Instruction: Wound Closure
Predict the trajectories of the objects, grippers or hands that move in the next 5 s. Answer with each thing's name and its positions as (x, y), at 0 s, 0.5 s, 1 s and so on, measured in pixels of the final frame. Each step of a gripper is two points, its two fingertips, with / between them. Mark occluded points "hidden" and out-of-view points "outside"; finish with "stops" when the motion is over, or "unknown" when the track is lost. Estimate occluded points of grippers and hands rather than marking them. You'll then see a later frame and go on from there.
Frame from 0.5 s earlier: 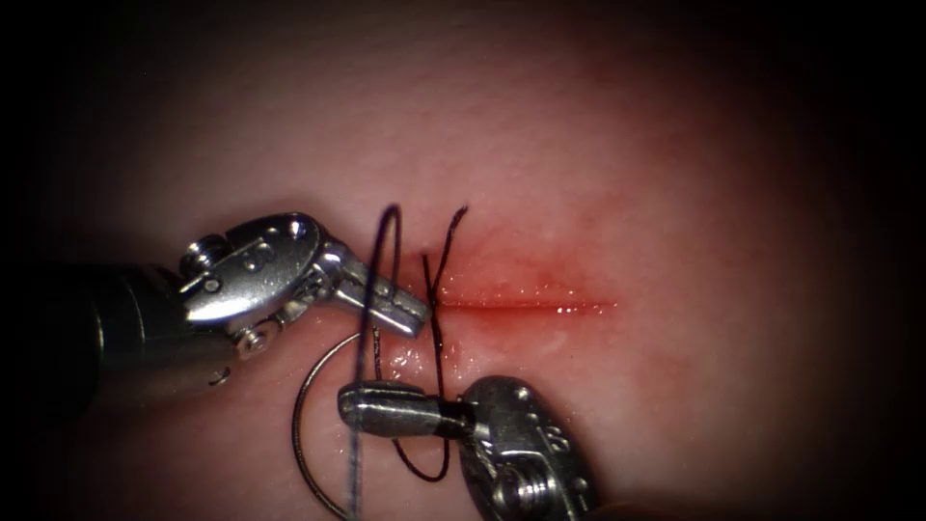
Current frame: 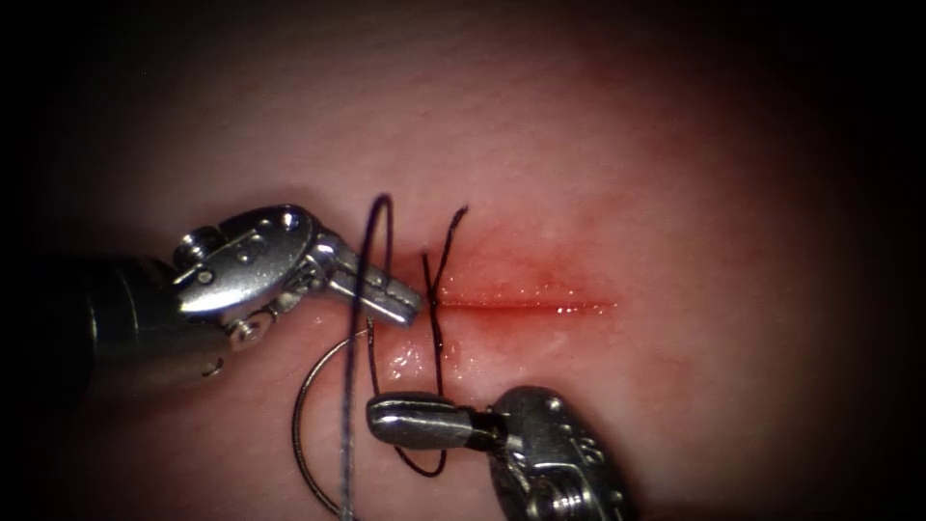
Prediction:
dark suture thread: (379, 339) (350, 307) (321, 275) (321, 275) (321, 275) (321, 275) (332, 299) (342, 319) (346, 321) stops
left gripper: (420, 298)/(411, 321) (408, 255)/(400, 279) (396, 213)/(389, 237) (403, 206)/(397, 231) (410, 200)/(405, 224) (417, 194)/(412, 217) (421, 245)/(416, 269) (424, 289)/(419, 312) (422, 300)/(417, 323) (420, 310)/(416, 334) (418, 314)/(414, 337)
right gripper: (368, 420)/(370, 407) (387, 364)/(390, 352) (407, 308)/(409, 297) (382, 286)/(385, 274) (356, 264)/(361, 251) (331, 242)/(337, 229) (353, 211)/(375, 188) (374, 190)/(412, 160) (394, 204)/(446, 185) (413, 219)/(481, 209) (400, 222)/(468, 217)

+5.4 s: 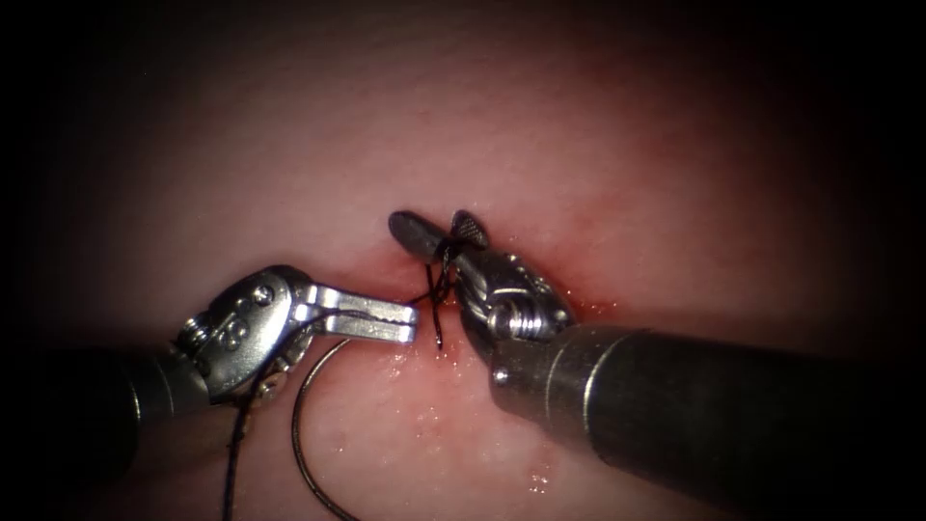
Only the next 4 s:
dark suture thread: (350, 324) (347, 323) (320, 306) (311, 293) (336, 276) (385, 255) (431, 245) (449, 242) (467, 240)
left gripper: (417, 314)/(412, 337) (415, 310)/(412, 333) (389, 260)/(386, 283) (375, 199)/(372, 221) (385, 126)/(383, 145) (419, 61)/(418, 80) (453, 26)/(451, 45) outside outside
right gripper: (392, 217)/(460, 213) (431, 214)/(440, 208) (417, 233)/(427, 227) (421, 258)/(433, 250) (433, 293)/(447, 280) (418, 322)/(433, 307) (417, 337)/(429, 323) (417, 348)/(431, 334) (418, 359)/(433, 346)

